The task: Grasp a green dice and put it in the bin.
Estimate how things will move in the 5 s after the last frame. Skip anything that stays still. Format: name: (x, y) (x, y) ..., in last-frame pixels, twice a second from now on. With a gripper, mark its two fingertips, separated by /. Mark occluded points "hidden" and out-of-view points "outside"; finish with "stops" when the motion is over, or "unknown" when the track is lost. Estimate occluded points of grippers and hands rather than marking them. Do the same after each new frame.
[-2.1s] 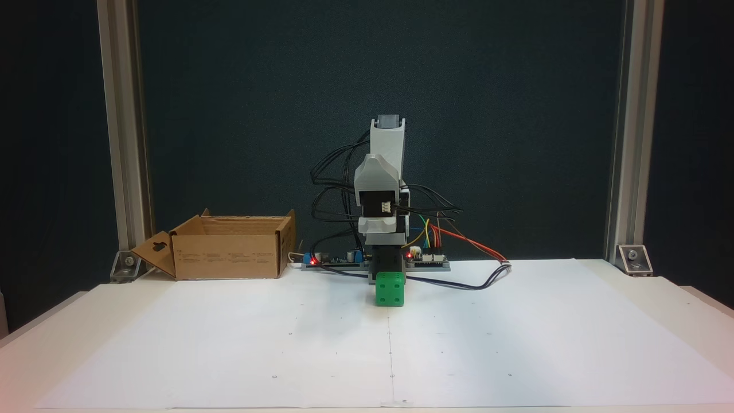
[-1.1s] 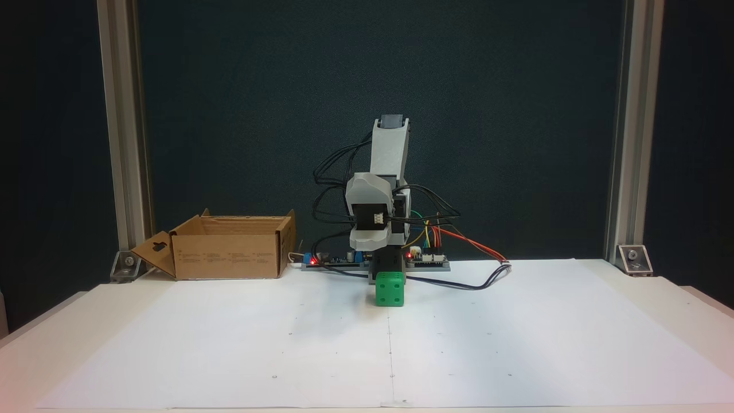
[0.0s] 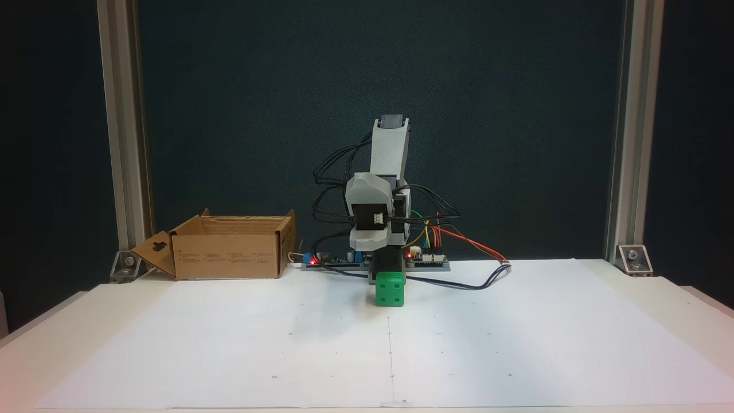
robot gripper: (361, 177)/(364, 243) (361, 188)/(364, 254) (360, 200)/(364, 265) (362, 202)/(366, 244) (376, 226)/(378, 232) (384, 226)/(384, 233) (387, 226)/(387, 233) (383, 260)/(384, 262) (380, 276)/(382, 273) (378, 286)/(382, 280) (380, 289)/(382, 282)

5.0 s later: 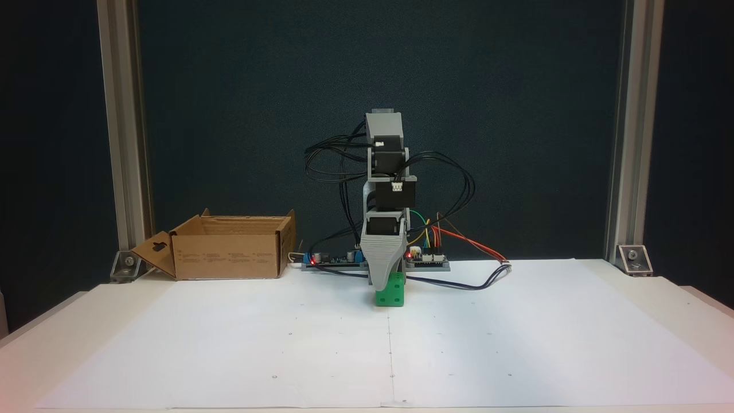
green dice: (390, 289) (390, 289) (390, 289) (390, 289) (390, 289) (389, 280) (384, 212) (303, 203) (258, 208) (250, 213) hidden
robot gripper: (380, 289)/(382, 282) (381, 299)/(383, 289) (382, 305)/(384, 293) (384, 307)/(385, 294) (385, 307)/(385, 294) (386, 297)/(386, 286) (379, 226)/(381, 225) (286, 213)/(312, 215) (237, 216)/(273, 218) (232, 219)/(265, 223) (206, 213)/(256, 224)

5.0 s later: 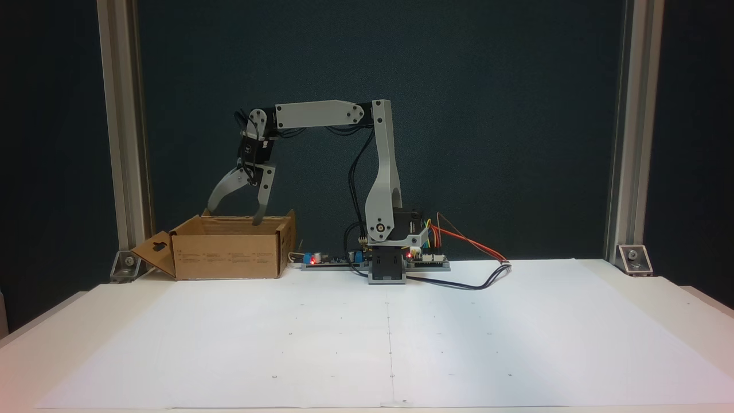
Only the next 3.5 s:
robot gripper: (206, 213)/(256, 224) (189, 176)/(239, 206) (315, 193)/(337, 226) (351, 230)/(363, 252) (364, 272)/(370, 280) (373, 297)/(376, 300) (370, 253)/(372, 288) (367, 210)/(369, 276)

